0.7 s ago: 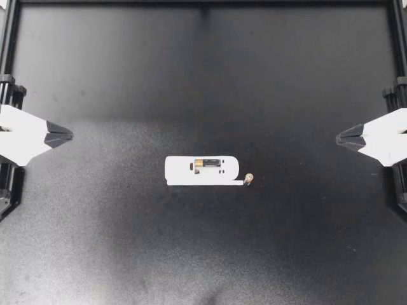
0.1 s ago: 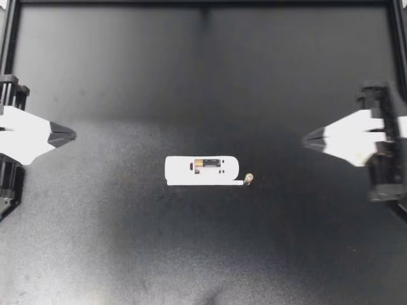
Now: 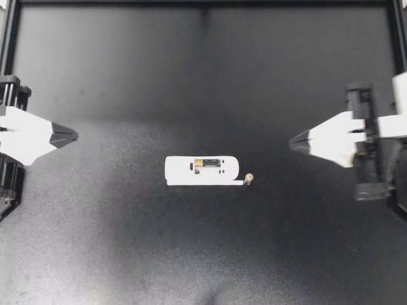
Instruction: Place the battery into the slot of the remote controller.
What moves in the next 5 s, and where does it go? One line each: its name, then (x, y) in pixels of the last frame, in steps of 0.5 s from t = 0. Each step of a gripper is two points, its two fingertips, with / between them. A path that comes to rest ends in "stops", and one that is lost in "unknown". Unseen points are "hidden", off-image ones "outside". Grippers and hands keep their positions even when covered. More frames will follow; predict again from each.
black and copper battery: (248, 179) (248, 179) (248, 179) (248, 179) (248, 179) (248, 179) (243, 178) (229, 174) (219, 169) (215, 168) (214, 168)
robot's left gripper: (64, 135)/(64, 135) (65, 135)/(65, 135) (66, 137)/(66, 137) (68, 138)/(68, 138) (71, 140)/(71, 140) (72, 140)/(72, 140) (78, 143)/(78, 143) (139, 151)/(139, 151) (165, 158)/(165, 158) (168, 160)/(168, 160) (172, 162)/(172, 162)
robot's right gripper: (300, 142)/(300, 142) (271, 155)/(271, 154) (258, 182)/(260, 154) (250, 187)/(251, 159) (249, 190)/(250, 163) (250, 187)/(250, 168) (250, 181)/(250, 173) (232, 177)/(232, 168) (226, 172)/(227, 163) (222, 169)/(222, 160) (220, 170)/(220, 162)

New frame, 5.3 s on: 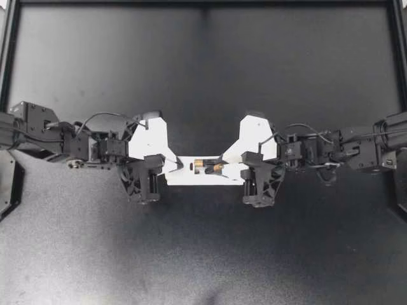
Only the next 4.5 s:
robot's left gripper: (172, 162)/(172, 162) (172, 162)/(172, 162) (171, 163)/(171, 163) (171, 163)/(171, 163) (171, 163)/(171, 163) (170, 163)/(170, 163) (170, 163)/(170, 163) (169, 163)/(169, 163) (179, 161)/(179, 161) (201, 161)/(201, 161)
robot's right gripper: (221, 171)/(221, 163) (219, 171)/(220, 163) (216, 174)/(217, 159) (214, 178)/(219, 155) (235, 155)/(238, 154) (231, 161)/(231, 161) (227, 161)/(227, 161) (223, 165)/(223, 165) (230, 160)/(230, 160) (243, 159)/(243, 159)

